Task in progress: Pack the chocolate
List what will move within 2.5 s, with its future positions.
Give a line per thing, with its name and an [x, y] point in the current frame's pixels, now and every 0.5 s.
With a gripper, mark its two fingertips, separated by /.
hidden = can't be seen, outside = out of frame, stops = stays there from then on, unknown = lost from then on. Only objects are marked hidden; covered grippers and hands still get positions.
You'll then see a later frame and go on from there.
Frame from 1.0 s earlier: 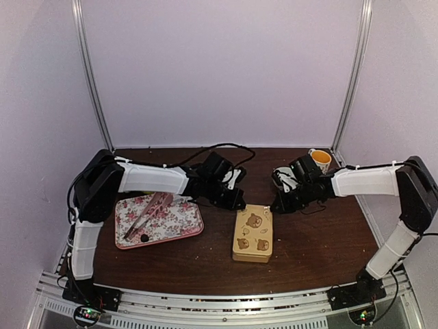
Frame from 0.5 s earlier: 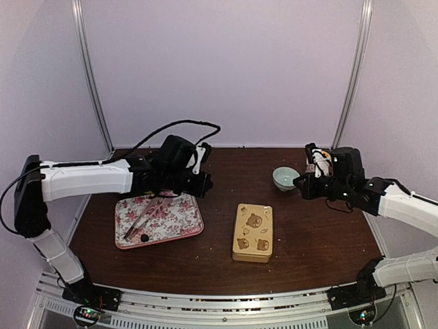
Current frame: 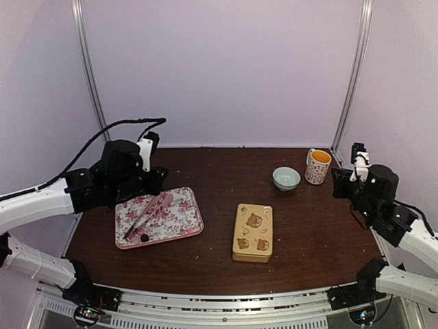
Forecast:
robot's left gripper: [158, 169]/[167, 172] [111, 171]/[140, 176] [84, 179]/[111, 181] [76, 185]/[101, 183] [86, 180]/[110, 181] [88, 177]/[112, 178]
robot's right gripper: [332, 170]/[337, 170] [335, 182]/[359, 184] [335, 183]/[359, 185] [334, 173]/[358, 177] stops

